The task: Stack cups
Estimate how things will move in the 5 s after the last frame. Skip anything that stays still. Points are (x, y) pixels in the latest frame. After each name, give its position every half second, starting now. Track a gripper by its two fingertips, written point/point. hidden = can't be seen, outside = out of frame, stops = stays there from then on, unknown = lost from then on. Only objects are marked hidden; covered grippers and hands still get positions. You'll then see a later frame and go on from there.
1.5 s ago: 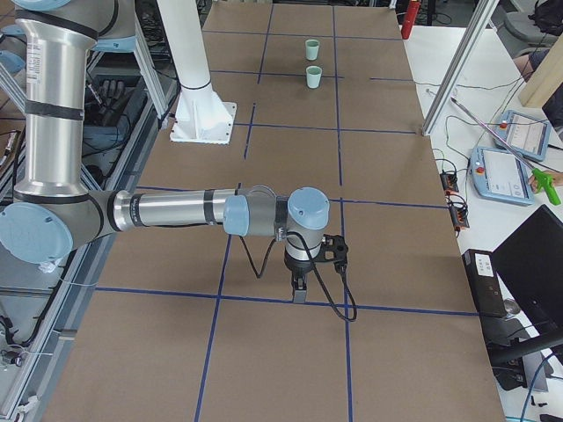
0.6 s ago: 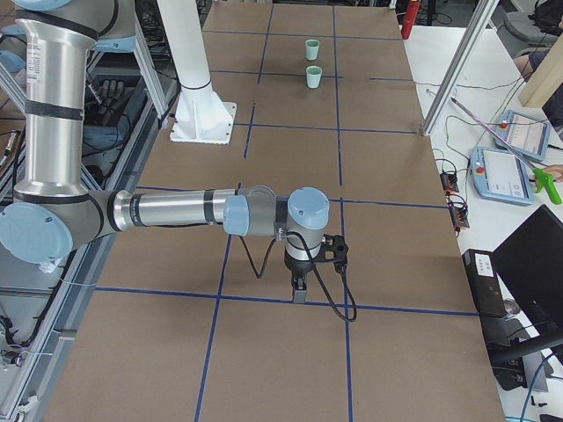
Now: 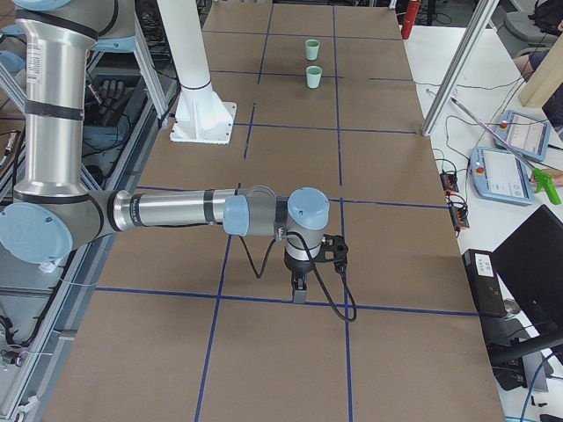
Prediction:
mint green cup: (312, 49) (312, 49) (312, 49) (312, 49) (312, 49) (312, 49) (318, 49) (323, 49) (324, 51) (321, 55) (318, 59)
robot's left gripper: outside/(318, 2) outside/(318, 6) (319, 21)/(319, 28) (314, 33)/(314, 42) (311, 38)/(311, 46) (310, 44)/(309, 49) (308, 48)/(308, 48) (315, 44)/(315, 44) (317, 55)/(317, 55) (312, 57)/(312, 57) (312, 58)/(312, 59)

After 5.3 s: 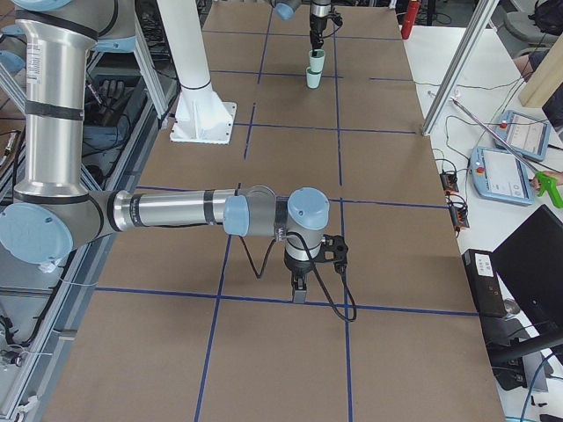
mint green cup: (317, 61) (317, 62) (315, 68) (314, 74) stops
robot's left gripper: (312, 59)/(312, 60) (312, 60)/(312, 61) (311, 60)/(313, 62) (310, 53)/(315, 61) (320, 29)/(320, 37) (321, 0)/(318, 9) outside/(312, 2) outside outside outside outside

